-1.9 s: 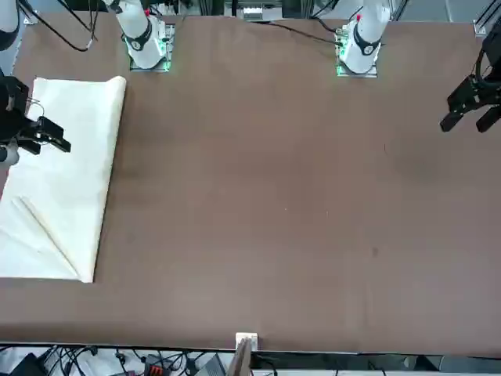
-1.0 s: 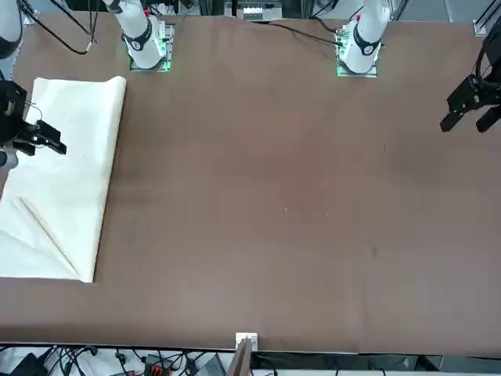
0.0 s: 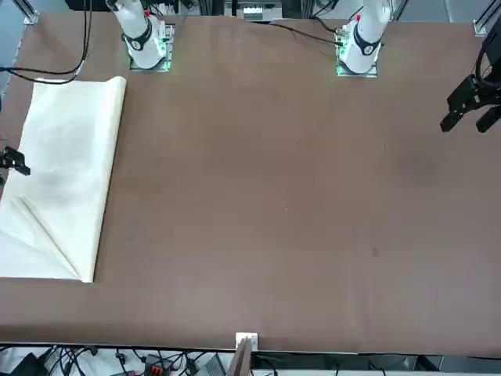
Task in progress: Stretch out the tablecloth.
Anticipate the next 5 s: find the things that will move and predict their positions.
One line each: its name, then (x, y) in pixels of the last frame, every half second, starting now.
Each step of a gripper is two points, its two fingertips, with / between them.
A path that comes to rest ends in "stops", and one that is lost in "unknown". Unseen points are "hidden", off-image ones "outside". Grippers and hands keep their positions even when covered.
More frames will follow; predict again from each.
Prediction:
left gripper: (30, 169)/(27, 175) (27, 177)/(14, 190) (24, 185)/(2, 204) (23, 191)/(4, 212) (22, 197)/(5, 219) (23, 201)/(6, 224) (24, 203)/(7, 226) (24, 199)/(7, 221) (23, 201)/(10, 219) (23, 204)/(13, 216) (23, 207)/(17, 214)

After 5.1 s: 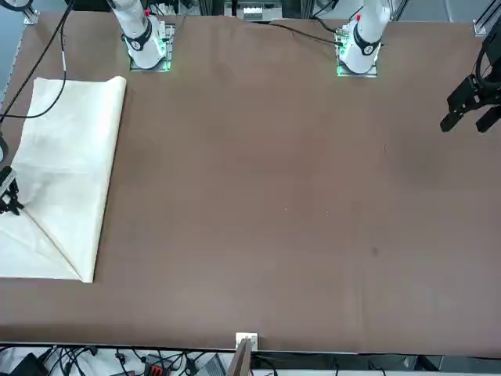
white tablecloth: (62, 186) (62, 186) (63, 186) (64, 186) (65, 187) (68, 188) (70, 189) (77, 188) (83, 188) (88, 186) (90, 186)
left gripper: (23, 208)/(18, 214) (31, 206)/(27, 212) (51, 207)/(47, 211) (75, 213)/(73, 217) (98, 217)/(96, 220) (117, 224)/(115, 228) (135, 232)/(135, 236) (145, 245)/(143, 249) (154, 256)/(151, 260) (161, 260)/(159, 264) (165, 263)/(163, 267)

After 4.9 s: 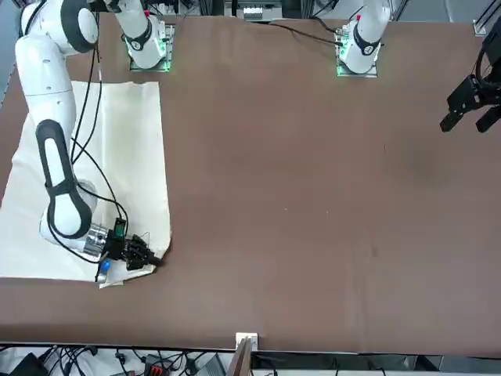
white tablecloth: (88, 186) (93, 186) (97, 187) (100, 187) (102, 187) (104, 187) (108, 187) (111, 187) stops
left gripper: (164, 262)/(162, 266) (169, 267)/(166, 271) (175, 271)/(173, 275) (182, 273)/(179, 277) (186, 274)/(183, 278) (188, 277)/(185, 280) (191, 279)/(188, 283) (193, 279)/(190, 286) (194, 275)/(189, 290) (194, 271)/(189, 294) (172, 275)/(174, 294)

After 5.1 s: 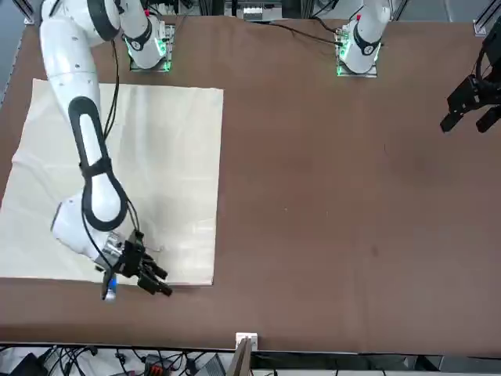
left gripper: (166, 276)/(171, 294) (133, 258)/(132, 262) (135, 227)/(134, 231) (137, 215)/(135, 219) (142, 215)/(140, 219) (152, 215)/(150, 219) (165, 218)/(164, 221) (183, 220)/(182, 224) (182, 229)/(180, 233) (158, 239)/(156, 243) (112, 227)/(110, 232)

